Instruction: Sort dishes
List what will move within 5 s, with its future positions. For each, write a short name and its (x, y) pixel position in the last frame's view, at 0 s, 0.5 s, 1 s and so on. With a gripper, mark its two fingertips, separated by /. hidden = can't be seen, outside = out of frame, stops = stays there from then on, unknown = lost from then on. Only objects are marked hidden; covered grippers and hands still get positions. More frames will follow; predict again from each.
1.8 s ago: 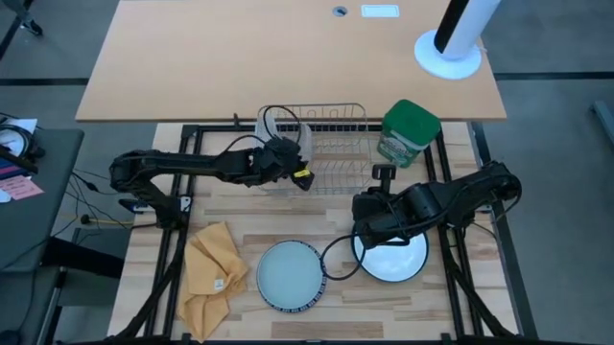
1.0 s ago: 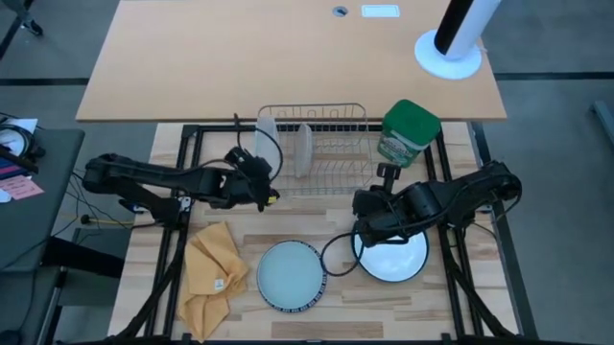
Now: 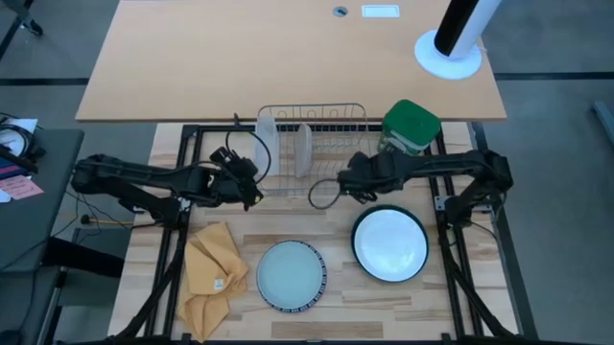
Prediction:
wire dish rack: (314, 149) (313, 149) (302, 146) stops
robot's left gripper: (249, 162)/(254, 168) (246, 165)/(250, 171) (247, 171)/(251, 178) (245, 171)/(249, 178) (254, 190)/(257, 197) (259, 208)/(261, 216) (263, 225)/(264, 232) (262, 227)/(262, 235) (255, 238)/(255, 246) (260, 263)/(260, 271) (260, 275)/(258, 283)
robot's right gripper: (373, 169)/(373, 169) (375, 163)/(375, 163) (363, 158)/(363, 158) (371, 155)/(371, 155) (375, 165)/(375, 165) (363, 202)/(363, 202) (343, 242)/(343, 242) (331, 259)/(331, 259) (331, 262)/(331, 262) (327, 272)/(327, 272) (326, 274)/(326, 274)

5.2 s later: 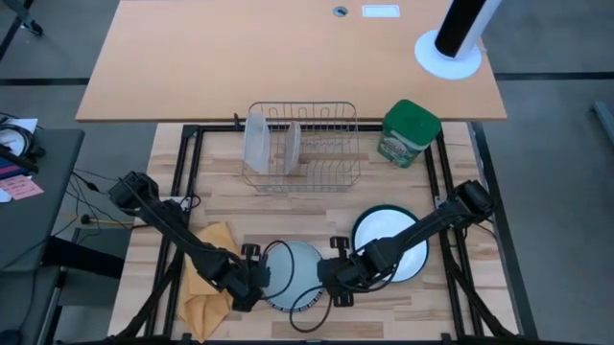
light blue plate: (291, 274) (292, 272) (293, 270) (293, 271) (293, 272) (293, 273) (293, 274) (297, 271) (303, 266) stops
robot's right gripper: (326, 274)/(326, 274) (325, 275)/(325, 275) (325, 276)/(325, 276) (324, 285)/(324, 285) (321, 289)/(320, 283) (318, 293)/(317, 286) (319, 298)/(318, 286) (320, 299)/(318, 288) (320, 295)/(318, 290) (317, 296)/(317, 295) (310, 297)/(310, 296)

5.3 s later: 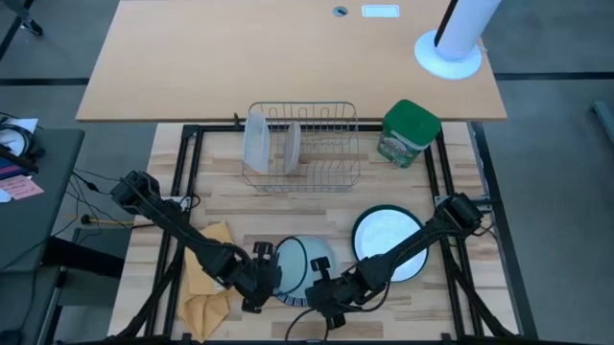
robot's left gripper: (275, 275)/(273, 284) (283, 287)/(281, 295) (284, 283)/(282, 291) (285, 282)/(283, 290) (283, 291)/(281, 296) (284, 295)/(282, 300) (287, 294)/(285, 299) (289, 287)/(285, 300) (290, 285)/(287, 296) (289, 290)/(289, 291) (292, 286)/(292, 287)

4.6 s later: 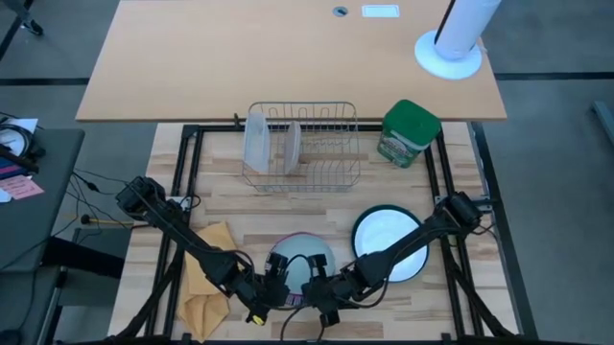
light blue plate: (302, 265) (306, 255) (313, 233) (309, 238) (301, 241) (274, 241) (247, 241) (232, 241) (280, 210) (300, 196) (286, 206)
robot's left gripper: (290, 289)/(289, 290) (293, 285)/(293, 285) (306, 264)/(306, 264) (293, 228)/(293, 228) (255, 285)/(255, 285) (246, 259)/(246, 259) (213, 267)/(213, 267) (207, 274)/(207, 274) (276, 236)/(276, 236) (285, 238)/(285, 238) (271, 243)/(271, 243)
robot's right gripper: (303, 293)/(302, 292) (313, 294)/(311, 286) (347, 259)/(346, 250) (364, 232)/(364, 223) (355, 218)/(356, 211) (358, 228)/(359, 220) (356, 231)/(357, 223) (356, 231)/(356, 223) (358, 236)/(358, 228) (361, 230)/(361, 222) (355, 208)/(357, 201)

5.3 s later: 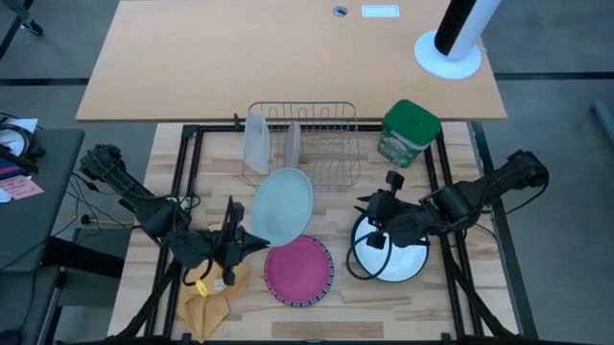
light blue plate: (282, 207) (285, 221) (297, 230) (300, 225) (299, 218) (298, 212) (302, 201) (309, 191) (311, 173) (313, 155) (312, 141)
robot's left gripper: (270, 243)/(270, 243) (268, 255)/(268, 255) (274, 255)/(274, 255) (279, 235)/(279, 235) (277, 229)/(277, 229) (278, 226)/(278, 226) (289, 222)/(289, 222) (298, 229)/(298, 229) (304, 201)/(304, 201) (313, 186)/(313, 186) (310, 168)/(310, 168)

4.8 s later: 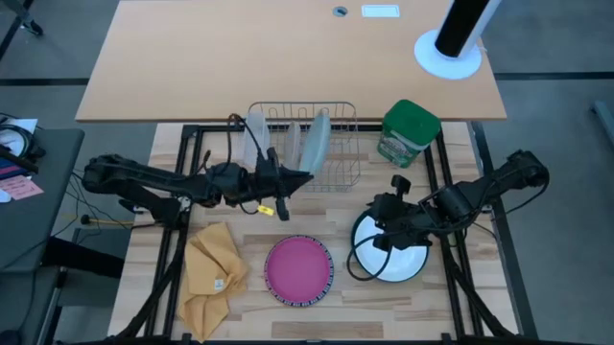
robot's left gripper: (313, 175)/(313, 175) (308, 161)/(308, 161) (309, 161)/(309, 161) (322, 164)/(322, 164) (320, 158)/(320, 158) (321, 147)/(321, 147) (322, 147)/(322, 147) (318, 147)/(318, 147) (317, 151)/(317, 151) (311, 152)/(312, 153) (304, 150)/(309, 154)

